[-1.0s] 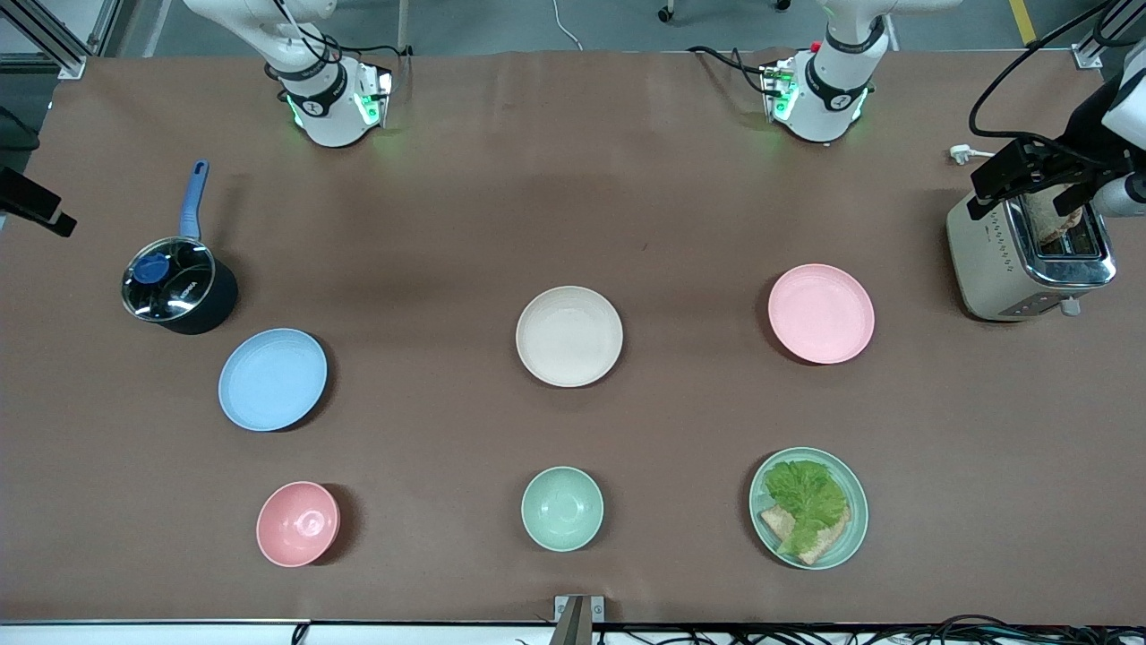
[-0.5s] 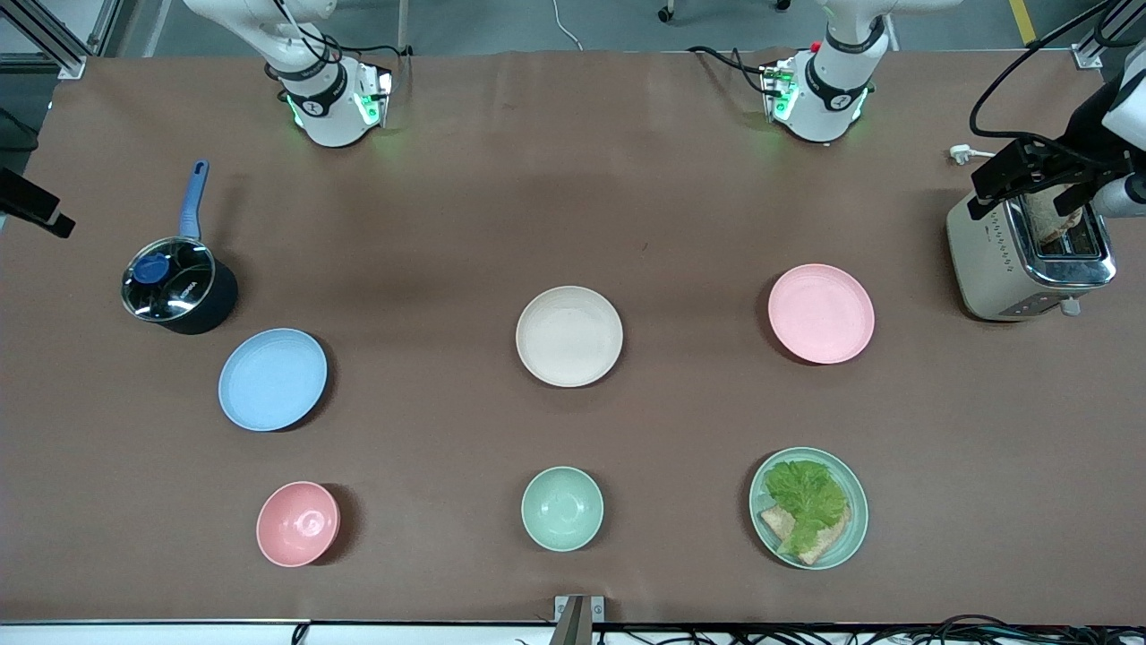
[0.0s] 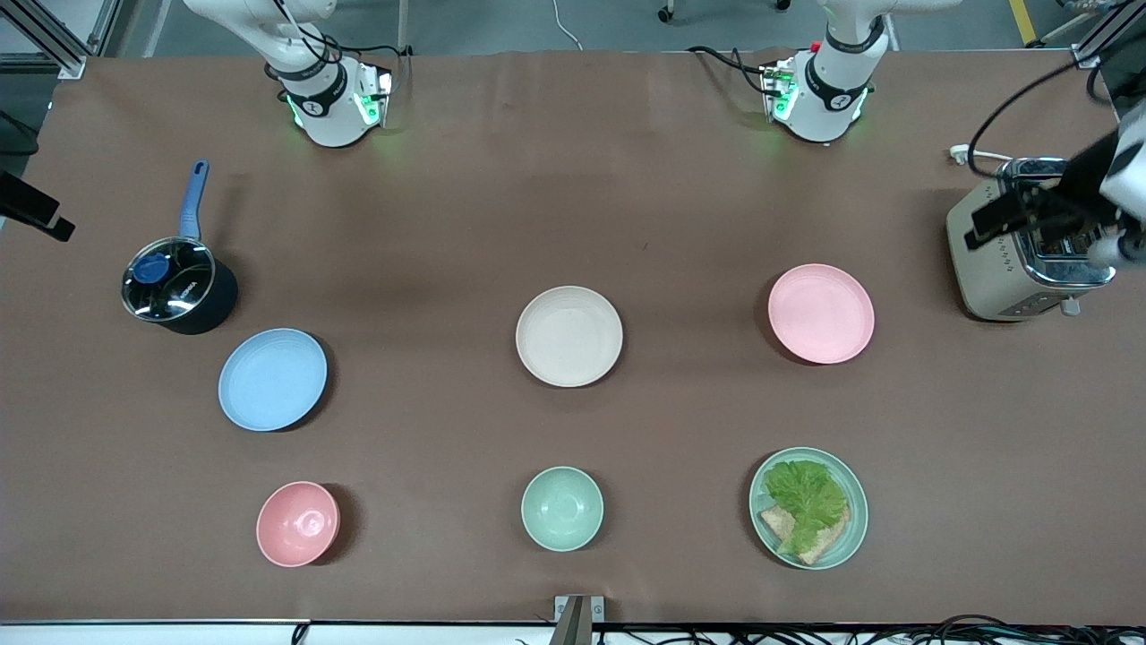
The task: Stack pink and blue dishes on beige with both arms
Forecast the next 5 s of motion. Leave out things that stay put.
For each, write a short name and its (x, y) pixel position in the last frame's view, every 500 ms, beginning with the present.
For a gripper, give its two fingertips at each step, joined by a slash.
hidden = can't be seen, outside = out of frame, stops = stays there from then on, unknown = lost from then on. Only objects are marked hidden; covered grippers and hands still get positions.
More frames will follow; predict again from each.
pink plate: (820, 314) (820, 314) (820, 314) (820, 314) (815, 315) (747, 315) (635, 312) (580, 325) (569, 333) stops
blue plate: (272, 378) (272, 378) (272, 378) (272, 378) (272, 378) (282, 376) (276, 375) (321, 369) (430, 351) (530, 330) (562, 323)
robot's left gripper: (970, 244)/(1040, 240) (918, 309)/(971, 315) (874, 311)/(914, 316) (851, 313)/(882, 318) (854, 318)/(859, 319) (796, 318)/(799, 319) (667, 309)/(670, 309) (618, 315)/(622, 314) (614, 329)/(642, 328) (776, 326)/(832, 329) (914, 279)/(981, 281)
robot's right gripper: outside/(68, 235) (92, 309)/(154, 314) (156, 386)/(204, 373) (203, 399)/(240, 383) (222, 390)/(253, 377) (235, 384)/(241, 382) (206, 377)/(208, 377) (261, 366)/(263, 366) (363, 337)/(365, 338) (495, 314)/(497, 314) (511, 312)/(513, 312)

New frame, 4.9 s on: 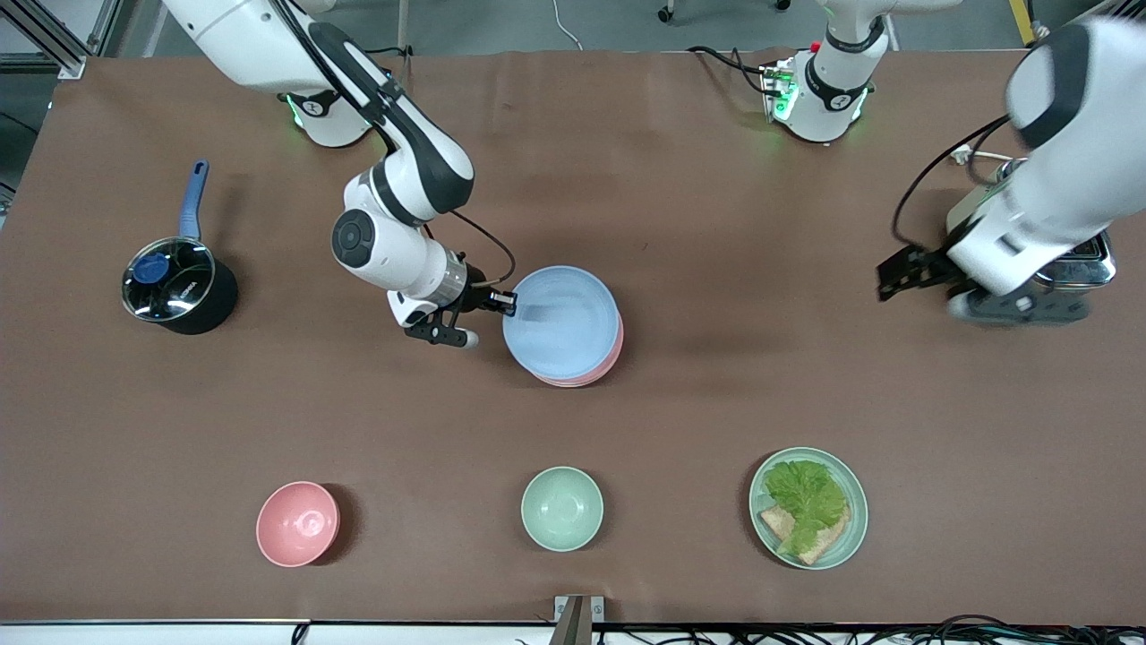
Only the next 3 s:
robot's left gripper: (882, 296)/(946, 300) (984, 222)/(1063, 224) (1015, 210)/(1096, 209) stops
robot's right gripper: (510, 310)/(512, 311) (520, 309)/(522, 309) (518, 311)/(524, 313) (457, 315)/(493, 323) (221, 300)/(278, 314) (7, 228)/(80, 241) (0, 225)/(76, 237)

